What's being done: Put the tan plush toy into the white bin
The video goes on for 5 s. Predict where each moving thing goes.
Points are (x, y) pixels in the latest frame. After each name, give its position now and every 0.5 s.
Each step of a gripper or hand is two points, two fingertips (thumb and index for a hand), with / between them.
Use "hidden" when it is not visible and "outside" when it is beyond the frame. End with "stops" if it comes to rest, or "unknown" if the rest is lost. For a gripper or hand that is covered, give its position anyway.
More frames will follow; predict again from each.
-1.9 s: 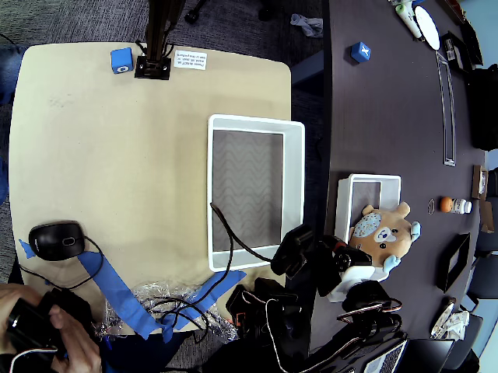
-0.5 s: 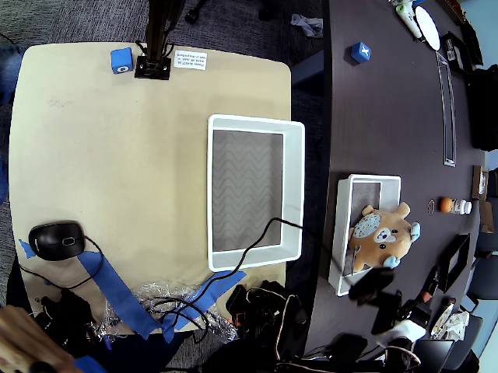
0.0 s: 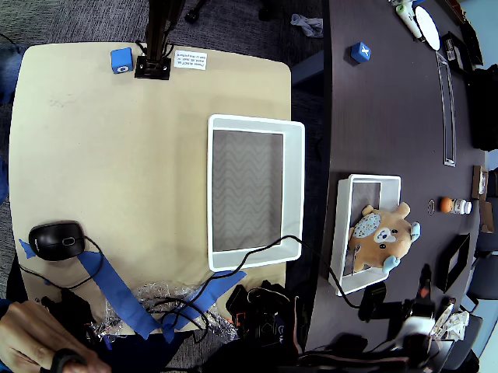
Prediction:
black robot gripper: (426, 263)/(397, 300) (429, 246)/(406, 278) (419, 233)/(398, 264) (410, 222)/(392, 253) (409, 215)/(387, 249) (409, 213)/(385, 248) (404, 218)/(383, 252) (398, 223)/(380, 255) (389, 232)/(379, 256) (385, 243)/(381, 254) (397, 248)/(390, 258)
hand on the left: (58, 371)/(110, 368) (82, 354)/(134, 342) (99, 339)/(146, 298) (106, 326)/(149, 264) (104, 316)/(142, 247) (112, 312)/(145, 239) (118, 310)/(154, 242) (124, 308)/(162, 246) (129, 308)/(173, 256) (129, 318)/(181, 278) (104, 350)/(158, 312)
hand on the right: outside (160, 371)/(171, 361) (172, 365)/(183, 332) (173, 354)/(184, 309) (165, 342)/(175, 301) (169, 344)/(177, 300) (173, 349)/(178, 298) (178, 355)/(179, 295) (180, 359)/(179, 292) (177, 365)/(177, 300) (156, 371)/(164, 336)

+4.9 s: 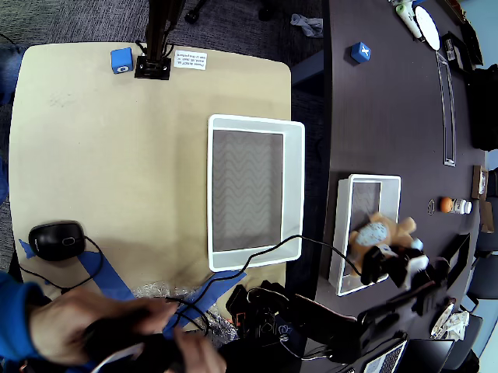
tan plush toy: (382, 244) (423, 242) (428, 225) (362, 223) (296, 221) (267, 217) (262, 212) (258, 206) stops
black robot gripper: (389, 247)/(384, 256) (426, 252)/(416, 265) (434, 235)/(412, 264) (368, 230)/(352, 257) (303, 225)/(291, 250) (273, 218)/(264, 244) (266, 209)/(259, 240) (260, 199)/(255, 235) (286, 201)/(274, 236) (333, 210)/(310, 240) (381, 223)/(338, 248)
hand on the left: (117, 346)/(176, 306) (54, 367)/(86, 334) (4, 350)/(16, 306) (5, 345)/(12, 288) (6, 340)/(8, 270) (5, 333)/(5, 261) (3, 324)/(4, 257) (1, 314)/(2, 254) (1, 319)/(5, 265) (3, 333)/(11, 285) (15, 343)/(23, 306)
hand on the right: (170, 371)/(176, 330) (101, 371)/(115, 361) (17, 365)/(2, 305) (15, 343)/(8, 292) (12, 320)/(15, 279) (10, 309)/(18, 272) (9, 305)/(19, 270) (8, 302)/(19, 268) (16, 315)/(26, 279) (30, 338)/(37, 299) (38, 353)/(40, 310)

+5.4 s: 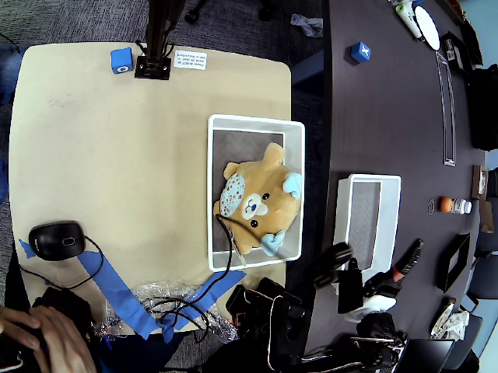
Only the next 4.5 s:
black robot gripper: (421, 239)/(352, 258) (427, 256)/(349, 261) (425, 248)/(349, 255) (403, 243)/(349, 255) (375, 238)/(349, 255) (359, 244)/(349, 255) (355, 244)/(349, 255) stops
hand on the left: (37, 346)/(40, 323) (37, 346)/(40, 323) (39, 339)/(43, 322) (29, 339)/(42, 320) (16, 342)/(42, 318) (16, 343)/(41, 323) (11, 340)/(33, 315) (4, 334)/(22, 301) outside (16, 301)/(25, 309)
hand on the right: (36, 354)/(33, 309) (37, 354)/(30, 307) (36, 350)/(33, 307) (35, 348)/(34, 307) (34, 348)/(35, 307) (34, 348)/(33, 306) (34, 350)/(35, 303) (70, 361)/(71, 327) (123, 365)/(123, 358) (119, 357)/(125, 350)

